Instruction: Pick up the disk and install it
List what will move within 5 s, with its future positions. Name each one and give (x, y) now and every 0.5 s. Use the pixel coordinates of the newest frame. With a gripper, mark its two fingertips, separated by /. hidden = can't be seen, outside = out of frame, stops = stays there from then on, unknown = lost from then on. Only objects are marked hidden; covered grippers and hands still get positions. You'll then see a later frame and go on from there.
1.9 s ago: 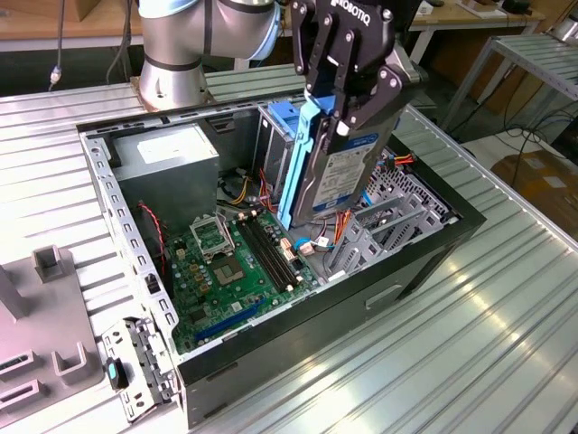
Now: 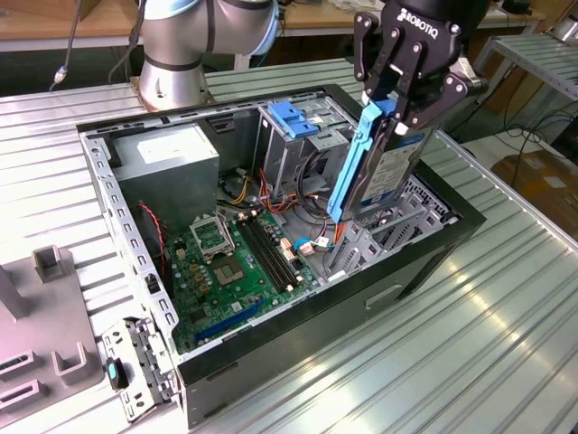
hard disk in blue caddy: (381, 158) (392, 156) (404, 154) (406, 157) (407, 160) (408, 163) (408, 166) stops
gripper: (373, 129)/(390, 145) (386, 128)/(403, 143) (397, 126)/(414, 141) (399, 129)/(416, 144) (401, 132)/(419, 147) (403, 138)/(420, 153) (403, 140)/(420, 155) stops

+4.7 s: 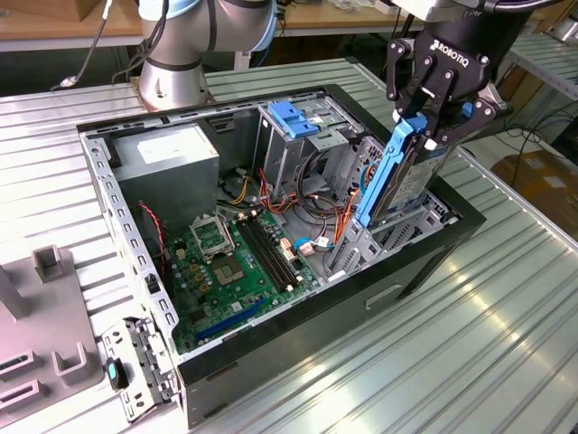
hard disk in blue caddy: (406, 168) (406, 168) (406, 168) (404, 173) (398, 190) (376, 224) (372, 231) stops
gripper: (401, 143)/(418, 158) (400, 143)/(417, 158) (400, 143)/(416, 158) (400, 143)/(416, 158) (397, 139)/(421, 161) (397, 139)/(421, 161) (397, 141)/(420, 162) (402, 151)/(413, 160) (407, 167)/(408, 168) (405, 169)/(406, 170) (403, 177)/(404, 178)

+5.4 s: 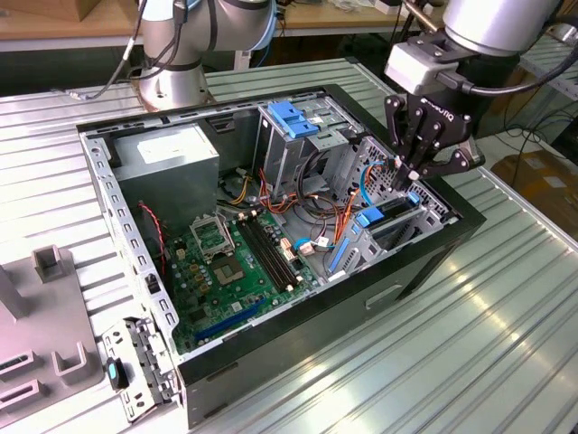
gripper: (403, 183)/(404, 184) (405, 186)/(406, 187) (403, 192)/(404, 193) (400, 197)/(401, 198) (396, 204)/(397, 205) (393, 208)/(394, 209) (393, 207)/(394, 208) (396, 203)/(397, 204) (397, 202)/(398, 202) (398, 201)/(399, 201) (401, 199)/(402, 200)

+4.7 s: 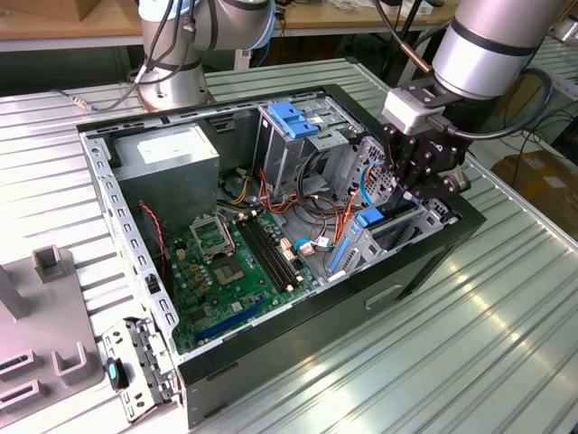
gripper: (399, 200)/(400, 201) (403, 198)/(404, 199) (410, 194)/(411, 195) (412, 183)/(413, 184) (413, 183)/(414, 183) (413, 183)/(414, 183) (413, 182)/(414, 183) (413, 180)/(414, 181) (418, 175)/(419, 176) (422, 171)/(423, 172) (423, 170)/(424, 170)

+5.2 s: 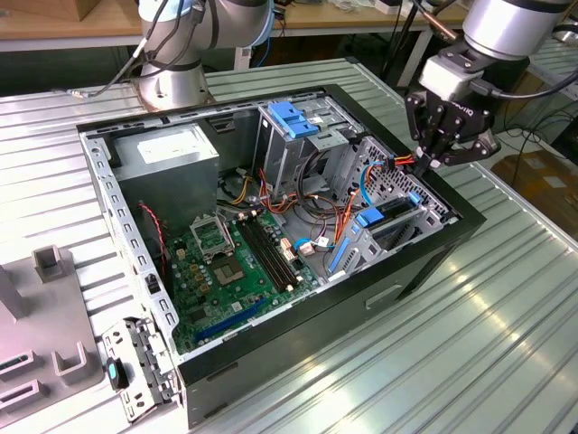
gripper: (423, 169)/(424, 170) (422, 168)/(423, 169) (418, 163)/(419, 163) (415, 159)/(416, 159) (414, 157)/(415, 158) (413, 157)/(415, 158) (414, 156)/(415, 157) (410, 154)/(417, 157) stops

